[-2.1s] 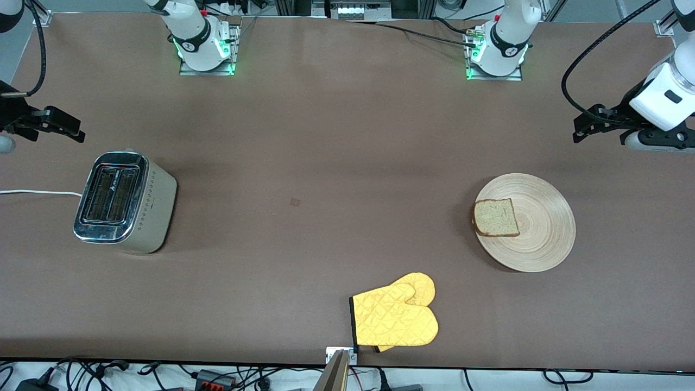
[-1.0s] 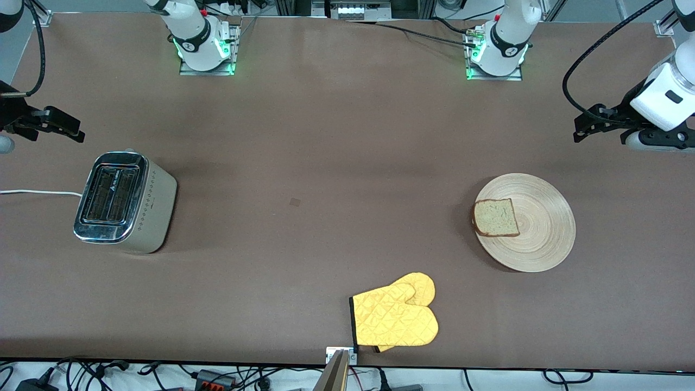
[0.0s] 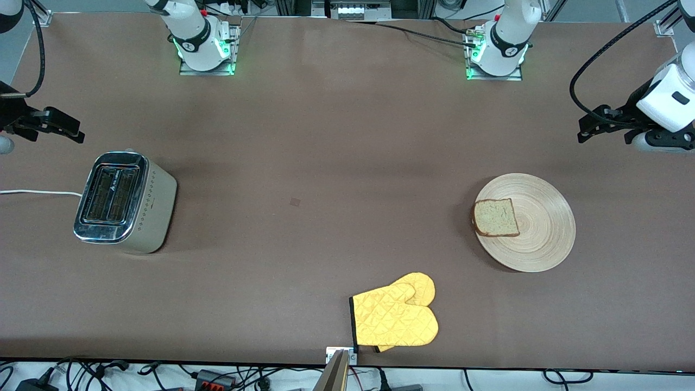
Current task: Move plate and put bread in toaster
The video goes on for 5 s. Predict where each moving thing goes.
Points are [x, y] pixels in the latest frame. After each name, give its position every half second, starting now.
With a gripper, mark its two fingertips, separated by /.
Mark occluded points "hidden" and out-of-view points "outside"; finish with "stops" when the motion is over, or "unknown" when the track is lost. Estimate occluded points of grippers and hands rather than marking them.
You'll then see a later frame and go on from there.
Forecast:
round wooden plate: [525, 223] [525, 223] [525, 223] [525, 223] [525, 223] [525, 223] [525, 223] [524, 222] [520, 220] [517, 218] [491, 218]
slice of bread: [496, 217] [496, 217] [496, 217] [496, 217] [496, 217] [496, 217] [496, 217] [495, 216] [492, 211] [489, 207] [463, 204]
robot's left gripper: [581, 139]/[623, 140] [578, 139]/[620, 140] [585, 155]/[626, 156] [624, 179]/[648, 181] [618, 191]/[625, 197] [594, 197]/[596, 203] [578, 210]/[579, 216] [565, 216]/[566, 222] [556, 218]/[556, 220] [555, 219]/[555, 220] [530, 218]/[530, 219]
robot's right gripper: [40, 137]/[81, 139] [43, 139]/[84, 141] [42, 142]/[83, 145] [41, 144]/[82, 146] [40, 147]/[82, 149] [36, 146]/[78, 148] [38, 145]/[80, 148] [38, 149]/[80, 150] [40, 151]/[82, 152] stops

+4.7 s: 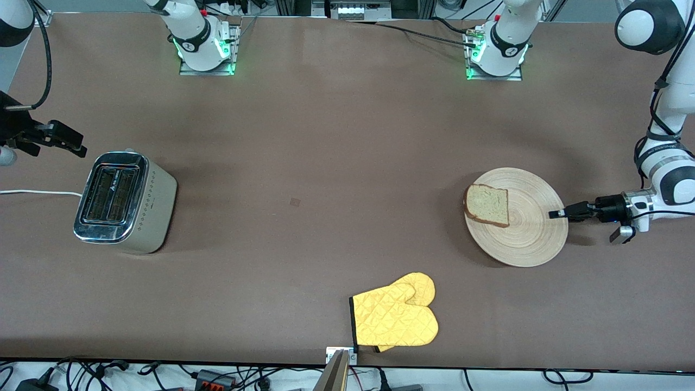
round wooden plate: [516, 217] [477, 218] [434, 212] [390, 204] [362, 196] [354, 191] stops
slice of bread: [488, 205] [449, 203] [407, 196] [365, 188] [337, 182] [330, 177] stops
robot's left gripper: [550, 216]/[549, 217] [516, 220]/[516, 220] [465, 231]/[465, 232] [414, 220]/[415, 221] [398, 200]/[399, 200] [389, 192]/[390, 194] [399, 191]/[408, 199] [452, 179]/[460, 195] [507, 169]/[523, 187] [529, 166]/[563, 178] [568, 161]/[611, 168]
robot's right gripper: [41, 152]/[83, 153] [50, 156]/[90, 157] [81, 171]/[117, 172] [154, 195]/[187, 193] [191, 205]/[219, 205] [213, 209]/[237, 211] [246, 197]/[267, 202] [271, 178]/[291, 184] [289, 170]/[308, 177] [297, 166]/[316, 172] [304, 164]/[320, 169]

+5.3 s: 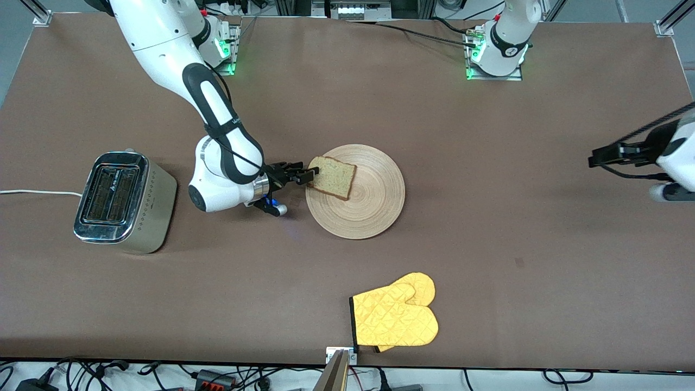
slice of bread: [331, 177] [331, 177] [331, 179] [316, 187] [240, 193] [182, 188] [123, 183] [96, 183] [103, 185] stops
robot's left gripper: [591, 162]/[633, 162] [580, 150]/[624, 152] [577, 140]/[621, 144] stops
robot's right gripper: [305, 164]/[320, 169] [310, 165]/[317, 168] [314, 167]/[316, 167] [300, 174]/[302, 174] [223, 177]/[225, 177] [130, 166]/[132, 167] [87, 161]/[90, 161] [75, 164]/[78, 164] [81, 167]/[84, 167] [83, 160]/[86, 161] [87, 162]/[90, 163]

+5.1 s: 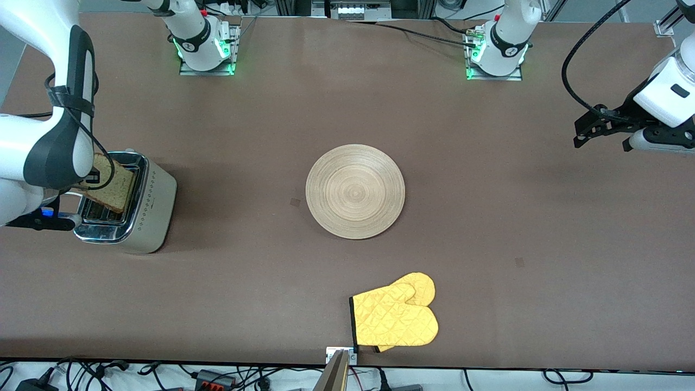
robot's right gripper: [88, 163]/[91, 164] [88, 169]/[91, 170] [101, 174]/[104, 174] [93, 181]/[116, 184] [63, 191]/[104, 196] [64, 192]/[103, 196] [40, 200]/[80, 204] [29, 193]/[70, 196] [32, 167]/[73, 170] [45, 152]/[85, 155] [46, 143]/[86, 146]

